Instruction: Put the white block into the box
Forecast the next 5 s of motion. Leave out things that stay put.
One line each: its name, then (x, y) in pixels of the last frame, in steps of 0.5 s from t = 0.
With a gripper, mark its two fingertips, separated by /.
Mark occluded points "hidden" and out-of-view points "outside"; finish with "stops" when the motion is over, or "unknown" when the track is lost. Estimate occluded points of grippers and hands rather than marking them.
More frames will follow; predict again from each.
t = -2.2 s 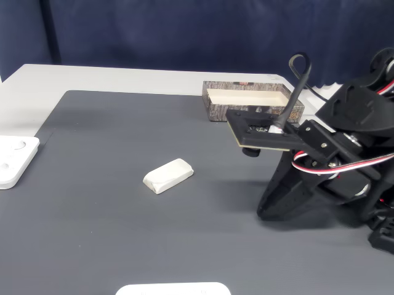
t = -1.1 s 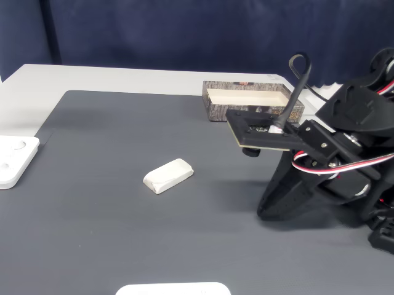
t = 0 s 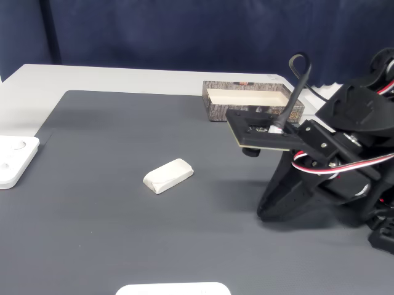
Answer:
gripper: (282, 227)/(280, 226) (294, 213)/(293, 213) (257, 163)/(257, 163) (215, 163)/(215, 163) (198, 166)/(197, 166) (188, 167)/(188, 167) (192, 169)/(192, 169) (191, 167)/(191, 167) (189, 163)/(189, 163) (187, 159)/(187, 159) (187, 162)/(186, 155)

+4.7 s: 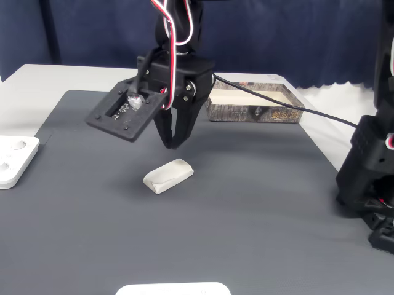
gripper: (187, 159)/(187, 159) (188, 163)/(183, 149) (189, 165)/(178, 148) (169, 165)/(161, 145) (167, 165)/(162, 145) (167, 165)/(163, 147) (172, 169)/(167, 151) (175, 175)/(170, 158) (178, 184)/(173, 168) (179, 184)/(175, 172) (187, 185)/(184, 176)

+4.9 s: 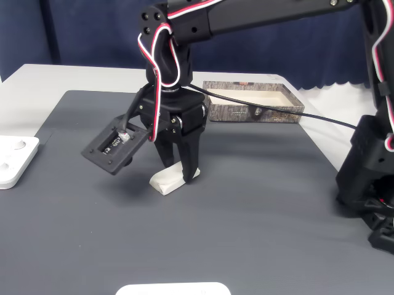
white block: (175, 177) (172, 171) (179, 141) (196, 105) (228, 87) (253, 70) (251, 83) (249, 95) (246, 100) stops
gripper: (188, 185)/(184, 176) (184, 176)/(180, 167) (193, 147)/(188, 139) (208, 113)/(206, 106) (234, 94)/(237, 89) (250, 76)/(257, 74) (243, 92)/(250, 91) (244, 99)/(252, 98) (241, 103)/(249, 102) stops

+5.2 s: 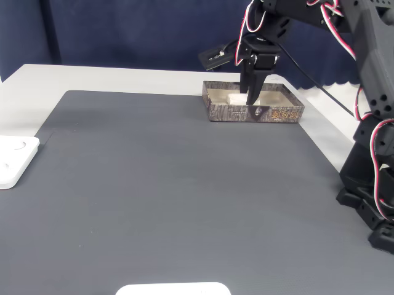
gripper: (239, 103)/(250, 101) (237, 102)/(256, 99) (241, 85)/(257, 82) (245, 68)/(254, 62) (242, 99)/(238, 93) (272, 145)/(271, 145) (294, 191)/(293, 191) (294, 213)/(294, 213) (287, 219)/(287, 219) (283, 223)/(283, 223) (280, 221)/(280, 221)

